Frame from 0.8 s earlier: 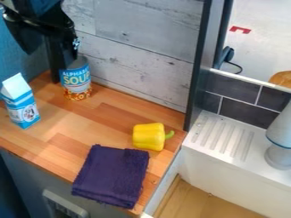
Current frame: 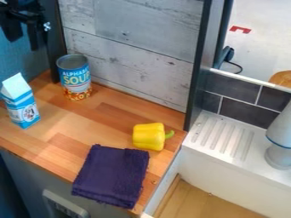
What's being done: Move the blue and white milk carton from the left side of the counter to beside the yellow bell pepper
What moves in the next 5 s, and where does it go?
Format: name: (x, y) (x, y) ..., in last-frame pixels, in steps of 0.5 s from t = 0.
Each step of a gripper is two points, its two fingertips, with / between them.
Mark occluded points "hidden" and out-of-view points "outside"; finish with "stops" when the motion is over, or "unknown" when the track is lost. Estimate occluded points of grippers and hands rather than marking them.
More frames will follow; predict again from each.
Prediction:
blue and white milk carton: (21, 102) (21, 102) (21, 102) (22, 103) (25, 106) (32, 102) (59, 83) (97, 97) (110, 107) (115, 110) (117, 112)
black robot gripper: (12, 41)/(35, 50) (2, 46)/(19, 56) (0, 63)/(13, 74) (3, 75)/(18, 85) (11, 89)/(29, 102) (19, 86)/(35, 98) (45, 65)/(62, 78) (85, 80)/(100, 93) (100, 90)/(115, 103) (103, 93)/(120, 107) (105, 94)/(123, 109)

